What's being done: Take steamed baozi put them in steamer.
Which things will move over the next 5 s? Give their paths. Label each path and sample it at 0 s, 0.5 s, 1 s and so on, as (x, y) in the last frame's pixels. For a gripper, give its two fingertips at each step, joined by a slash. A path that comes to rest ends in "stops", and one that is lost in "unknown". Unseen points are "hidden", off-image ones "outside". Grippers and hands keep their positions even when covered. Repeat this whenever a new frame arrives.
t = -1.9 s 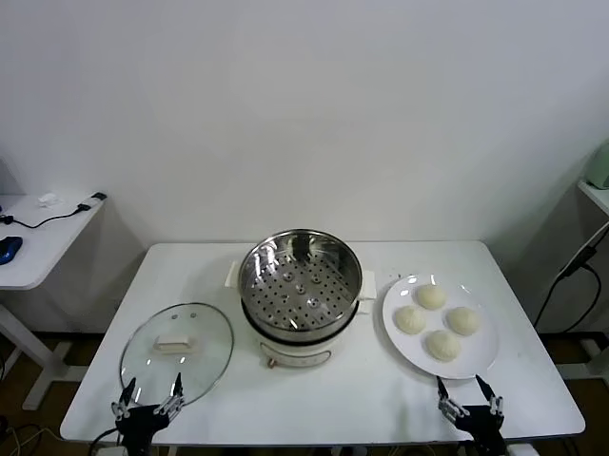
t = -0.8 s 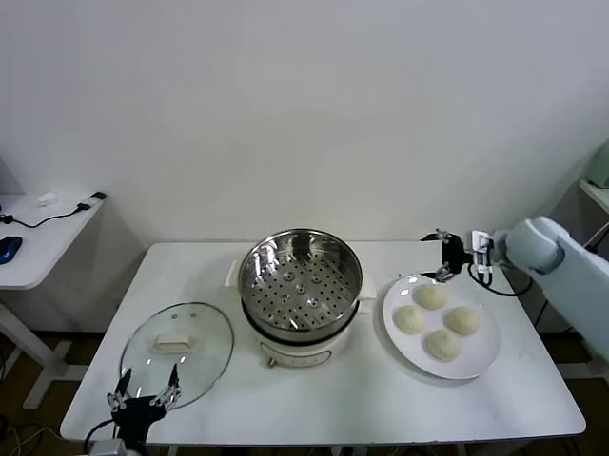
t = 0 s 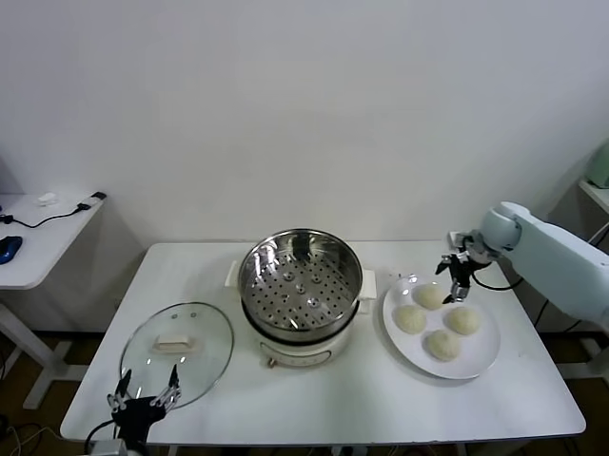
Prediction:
white baozi: (431, 296) (431, 296) (427, 295) (424, 265) (348, 216) (304, 252) (304, 265) stops
robot's left gripper: (128, 368)/(173, 362) (128, 367)/(173, 362) (129, 367)/(174, 361) (134, 365)/(179, 361) (142, 364)/(186, 361) (141, 364)/(185, 361) stops
robot's right gripper: (438, 281)/(443, 310) (433, 281)/(438, 310) (430, 286)/(432, 307) (413, 233)/(421, 254) (320, 218)/(343, 235) (295, 250)/(320, 257) (293, 260)/(317, 266) (297, 234)/(330, 245) (392, 232)/(416, 260) (422, 288)/(434, 320) (414, 304)/(420, 335)

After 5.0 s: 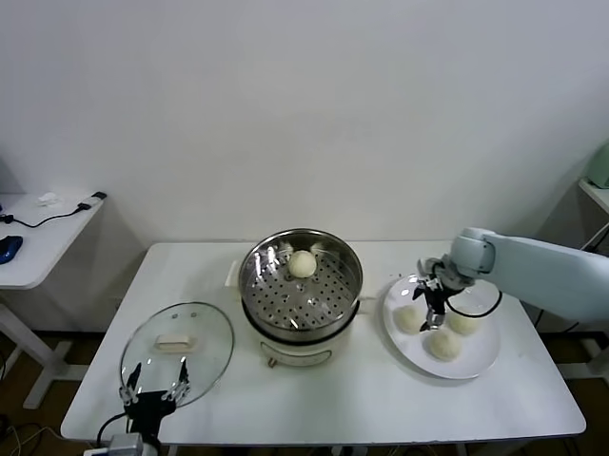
white baozi: (410, 319) (410, 319) (365, 300) (320, 281) (282, 269) (268, 288) stops
white baozi: (443, 345) (443, 345) (443, 345) (443, 345) (443, 345) (443, 345) (443, 345) (443, 345) (443, 345) (439, 327) (435, 310)
robot's right gripper: (414, 304)/(420, 335) (413, 307)/(416, 329) (398, 245)/(402, 268) (312, 237)/(313, 263) (281, 268)/(281, 292) (273, 271)/(272, 304) (300, 245)/(305, 279) (412, 262)/(423, 296) (448, 312)/(459, 347) (445, 327)/(453, 361) (440, 330)/(446, 356)

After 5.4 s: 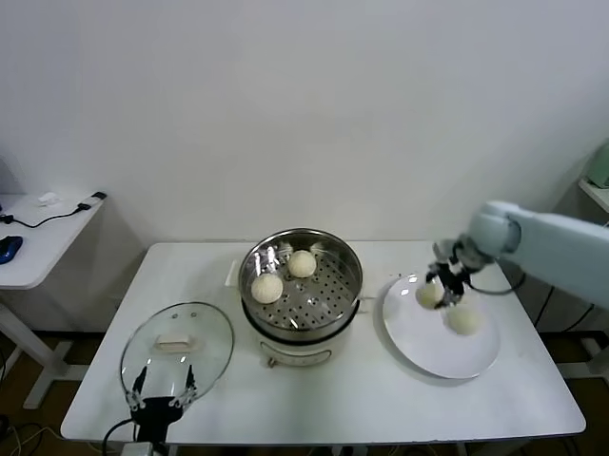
white baozi: (431, 295) (364, 293) (310, 298) (304, 313) stops
white baozi: (463, 320) (463, 320) (463, 320) (463, 320) (463, 320) (463, 320) (463, 320) (463, 320) (463, 319) (438, 278) (377, 254)
robot's left gripper: (145, 364)/(189, 362) (145, 365)/(190, 362) (142, 370)/(187, 367) (141, 370)/(186, 367) (140, 367)/(185, 364) (140, 363)/(185, 359) (134, 367)/(179, 363) (132, 371)/(178, 366) (132, 371)/(177, 367) (139, 369)/(184, 365) (140, 363)/(186, 360)
robot's right gripper: (415, 267)/(427, 292) (324, 243)/(351, 262) (294, 302)/(325, 308) (284, 315)/(320, 319) (305, 272)/(342, 286) (403, 227)/(426, 256) (459, 282)/(473, 313) (465, 302)/(474, 333) (462, 308)/(469, 335) (443, 274)/(451, 298) (365, 233)/(373, 259)

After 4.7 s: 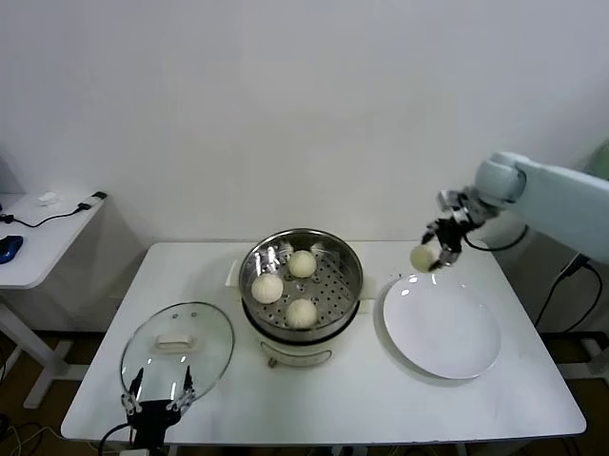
white baozi: (425, 257) (345, 252) (335, 282) (331, 289) stops
robot's left gripper: (141, 366)/(186, 363) (138, 363)/(184, 360) (137, 364)/(183, 361) (136, 364)/(182, 361) (136, 363)/(182, 359) (133, 345)/(180, 342) (127, 327)/(175, 325) (114, 323)/(164, 326) (120, 323)/(157, 335) (135, 335)/(156, 352) (148, 334)/(164, 352)
robot's right gripper: (417, 245)/(425, 270) (344, 244)/(352, 271) (335, 272)/(342, 298) (329, 275)/(337, 304) (330, 247)/(339, 278) (348, 173)/(334, 204) (417, 192)/(387, 209) (464, 297)/(431, 302) (465, 339)/(430, 340) (468, 346)/(432, 345) (472, 348)/(435, 346)

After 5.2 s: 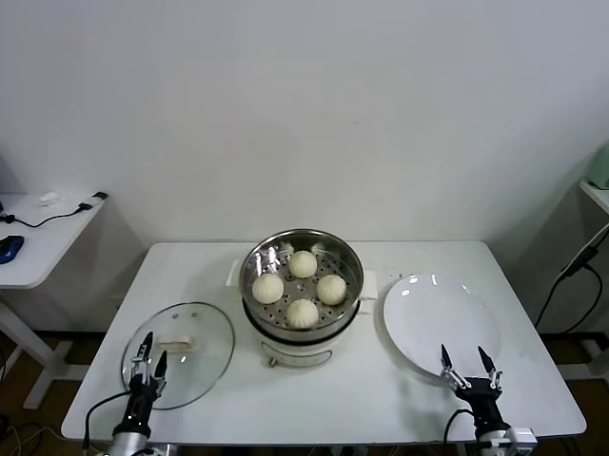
glass lid with white handle: (177, 355) (177, 355) (176, 355) (168, 350) (163, 328) (176, 291) (223, 282) (274, 280) (304, 278) stops
robot's left gripper: (152, 332)/(167, 350) (157, 323)/(171, 341) (162, 325)/(169, 335) (162, 330)/(163, 331) (130, 300)/(132, 302) (143, 254)/(145, 256) (208, 252)/(210, 255) (260, 245)/(261, 248) (292, 244)/(292, 246) stops
robot's right gripper: (475, 349)/(438, 347) (481, 351)/(444, 348) (479, 354)/(442, 351) (481, 354)/(443, 352) (485, 352)/(447, 349) (484, 347)/(445, 346) (486, 351)/(447, 349) (494, 356)/(454, 354) (502, 356)/(462, 354) stops

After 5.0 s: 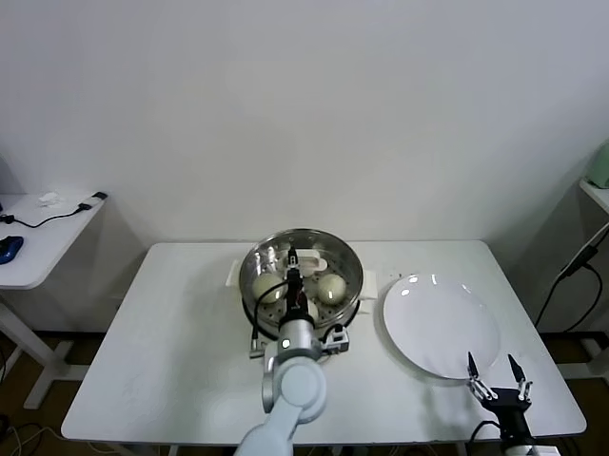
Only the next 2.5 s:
robot's left gripper: (293, 247)/(293, 249) (292, 250)/(293, 253) (297, 244)/(301, 262) (272, 236)/(295, 261) (170, 266)/(215, 277) (158, 310)/(200, 314)
robot's right gripper: (506, 356)/(465, 354) (506, 355)/(465, 353) (502, 352)/(461, 350) (500, 347)/(459, 344) (494, 342)/(454, 339) (485, 344)/(446, 342)

